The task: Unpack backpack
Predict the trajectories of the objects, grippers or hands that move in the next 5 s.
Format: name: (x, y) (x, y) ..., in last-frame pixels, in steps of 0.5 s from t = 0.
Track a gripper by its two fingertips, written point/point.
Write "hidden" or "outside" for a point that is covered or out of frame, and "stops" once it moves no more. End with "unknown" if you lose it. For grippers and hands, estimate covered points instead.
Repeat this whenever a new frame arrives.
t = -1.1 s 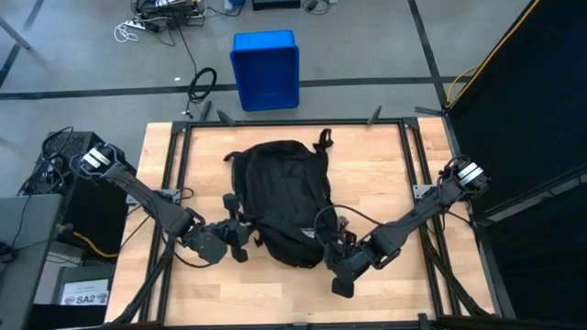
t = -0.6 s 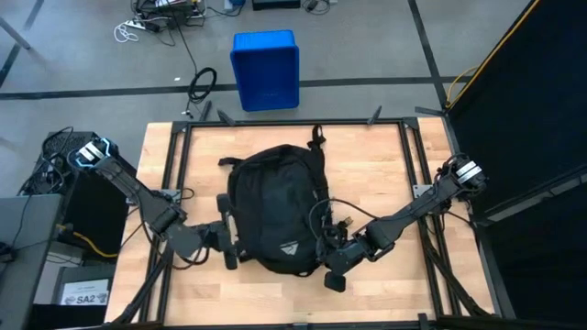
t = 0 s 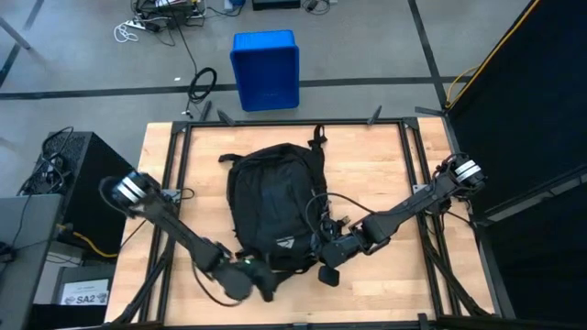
black backpack: (276, 207) (274, 203) (272, 213) (268, 212) (266, 203) (260, 202) (265, 209) (270, 218) (268, 210) stops
robot's left gripper: (294, 252)/(294, 272) (301, 239)/(301, 254) (290, 252)/(290, 252) (282, 261)/(282, 261) (289, 248)/(289, 248) (291, 248)/(291, 248) (287, 260)/(287, 260) (280, 280)/(280, 280) (279, 262)/(277, 271) (275, 235)/(276, 250) (255, 174)/(255, 175)
robot's right gripper: (313, 258)/(313, 258) (309, 259)/(309, 259) (334, 240)/(334, 240) (323, 238)/(323, 238) (311, 267)/(312, 261) (306, 251)/(310, 241) (316, 239)/(316, 239) (333, 206)/(333, 206) (326, 228)/(328, 220) (322, 224)/(324, 213) (334, 176)/(334, 175)

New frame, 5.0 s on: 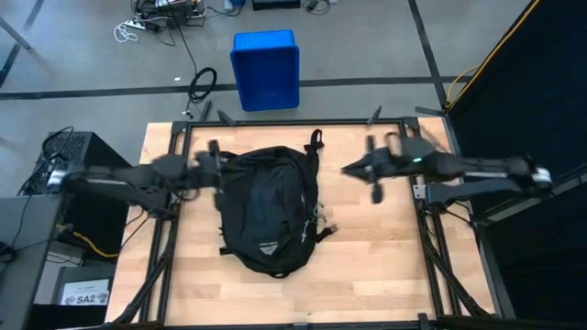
robot's left gripper: (252, 172)/(252, 172) (229, 173)/(229, 173) (236, 180)/(236, 180) stops
robot's right gripper: (339, 173)/(339, 172) (366, 170)/(366, 170) (362, 177)/(362, 177) (364, 170)/(364, 169) stops

